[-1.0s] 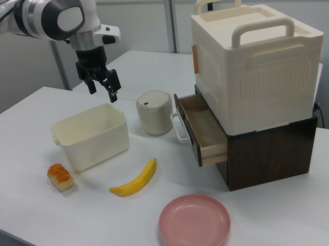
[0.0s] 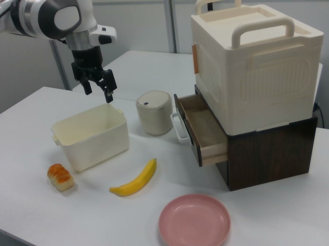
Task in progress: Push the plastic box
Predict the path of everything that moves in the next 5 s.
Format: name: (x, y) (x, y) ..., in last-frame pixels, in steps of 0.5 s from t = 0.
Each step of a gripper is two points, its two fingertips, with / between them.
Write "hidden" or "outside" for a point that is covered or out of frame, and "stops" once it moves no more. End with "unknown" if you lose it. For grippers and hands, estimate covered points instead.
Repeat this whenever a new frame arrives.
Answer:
robot gripper: (89, 94)/(109, 102) (89, 94)/(109, 102) (89, 100)/(112, 103) (89, 109)/(117, 106) (90, 119)/(120, 110) (91, 129)/(119, 119) (93, 137)/(119, 126) (93, 142)/(118, 131) (91, 144)/(116, 133) (89, 144)/(114, 133) (87, 143)/(112, 133)

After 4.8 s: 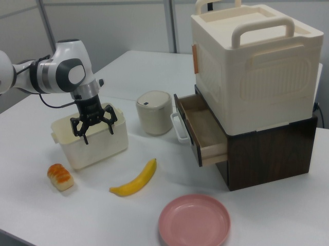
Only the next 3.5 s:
cream plastic box: (91, 135) (90, 134) (89, 132) (88, 130) (87, 127) (87, 124) stops
robot gripper: (87, 144)/(112, 134) (86, 142)/(111, 132) (86, 139)/(111, 129) (86, 135)/(111, 125) (86, 133)/(111, 124) (86, 130)/(110, 123) (84, 121)/(110, 115) (82, 106)/(110, 100)

